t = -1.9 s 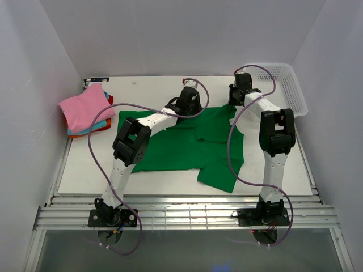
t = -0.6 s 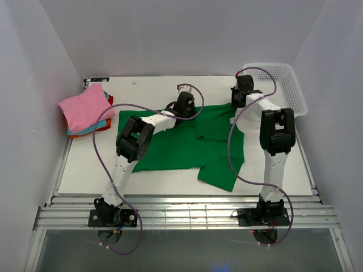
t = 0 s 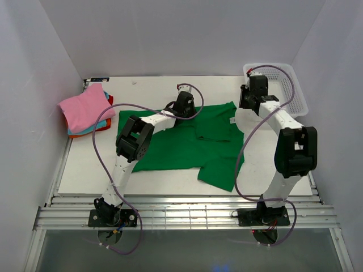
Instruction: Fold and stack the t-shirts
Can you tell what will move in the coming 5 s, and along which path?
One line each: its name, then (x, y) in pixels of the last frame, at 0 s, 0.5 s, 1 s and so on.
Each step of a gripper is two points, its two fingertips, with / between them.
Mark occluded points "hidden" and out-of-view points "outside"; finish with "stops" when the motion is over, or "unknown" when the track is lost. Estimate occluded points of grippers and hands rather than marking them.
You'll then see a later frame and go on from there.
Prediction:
robot's left gripper: (192, 112)/(195, 112) (206, 105)/(209, 105) (210, 115)/(213, 115) (210, 115)/(213, 115) (210, 115)/(213, 115) (209, 115)/(212, 115) (209, 115)/(212, 115) (209, 115)/(212, 115) (209, 115)/(212, 115) (208, 115)/(211, 115) (201, 114)/(206, 114)
robot's right gripper: (240, 104)/(245, 104) (229, 127)/(233, 127) (227, 129)/(231, 129) (227, 133)/(227, 133) (229, 132)/(229, 132) (231, 130)/(231, 130) (231, 127)/(231, 127) (229, 127)/(229, 127) (233, 133)/(238, 133) (218, 134)/(221, 134) (206, 140)/(209, 139)

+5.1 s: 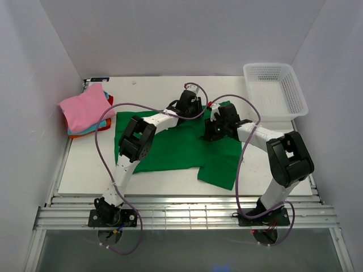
robot's left gripper: (198, 114)/(203, 114) (195, 112)/(201, 113) (193, 111)/(198, 111) (193, 111)/(198, 111) (193, 112)/(198, 112) (193, 112)/(198, 112) (192, 112)/(197, 111) (177, 95)/(182, 95) (139, 113)/(143, 112) (133, 127)/(136, 126) (138, 119)/(140, 118)
robot's right gripper: (203, 138)/(207, 137) (198, 133)/(202, 132) (196, 133)/(200, 131) (198, 135)/(198, 135) (198, 134)/(198, 134) (196, 136)/(196, 136) (195, 136)/(199, 133) (208, 106)/(208, 106) (217, 113)/(217, 113) (224, 111)/(224, 111) (228, 109)/(228, 109)

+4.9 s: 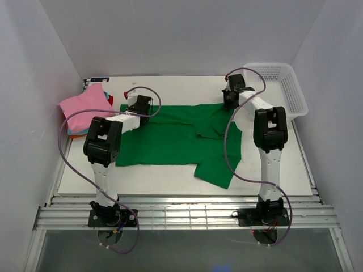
robot's left gripper: (137, 120)/(139, 119) (144, 116)/(146, 115) (140, 100)/(150, 97) (132, 117)/(139, 114) (126, 124)/(134, 121) (128, 118)/(135, 115) (126, 116)/(133, 113) (127, 119)/(133, 116) (127, 119)/(131, 117) stops
robot's right gripper: (227, 109)/(227, 109) (240, 108)/(240, 108) (239, 94)/(242, 94) (222, 96)/(225, 96) (215, 116)/(218, 115) (209, 115)/(212, 115) (199, 114)/(201, 113) (199, 117)/(202, 116) (200, 120)/(202, 119) stops

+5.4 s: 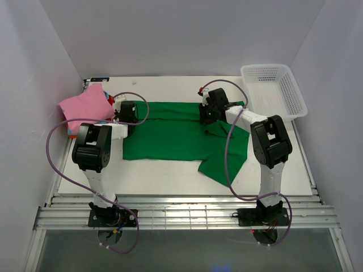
green t-shirt: (188, 137) (188, 137) (188, 137) (188, 137) (188, 137) (188, 138) (188, 138) (189, 135) (191, 132) (191, 125) (191, 125)
robot's left gripper: (127, 119)/(131, 117) (127, 116)/(132, 113) (130, 115)/(130, 115) (129, 118)/(129, 118) (128, 122)/(128, 122) (121, 105)/(130, 100) (133, 108)/(135, 107) (135, 108)/(137, 107) (135, 104)/(137, 103) (135, 98)/(137, 97) (125, 68)/(137, 64)
robot's right gripper: (200, 122)/(203, 121) (199, 123)/(202, 122) (199, 123)/(201, 122) (199, 123)/(201, 122) (198, 123)/(201, 123) (203, 116)/(206, 115) (224, 111)/(226, 110) (231, 112)/(233, 112) (231, 106)/(233, 106) (231, 100)/(233, 100) (241, 68)/(248, 68)

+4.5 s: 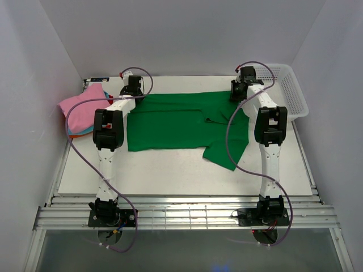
robot's left gripper: (135, 98)/(137, 97) (125, 71)/(137, 67) (130, 121)/(141, 116) (125, 146)/(136, 141) (127, 150)/(135, 146) (124, 153)/(132, 150) (127, 152)/(131, 150) stops
robot's right gripper: (231, 100)/(233, 101) (239, 73)/(246, 72) (235, 110)/(242, 109) (226, 145)/(232, 144) (231, 153)/(237, 153) (230, 158)/(235, 158) (231, 160)/(237, 159) (231, 162)/(238, 161) (228, 164)/(236, 163) (229, 164)/(237, 163) (230, 165)/(234, 165)

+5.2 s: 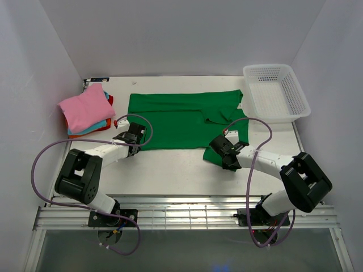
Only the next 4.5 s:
robot's right gripper: (230, 166)/(236, 166) (227, 169)/(233, 170) (227, 170)/(227, 170) (229, 168)/(230, 168) (228, 159)/(228, 159) stops

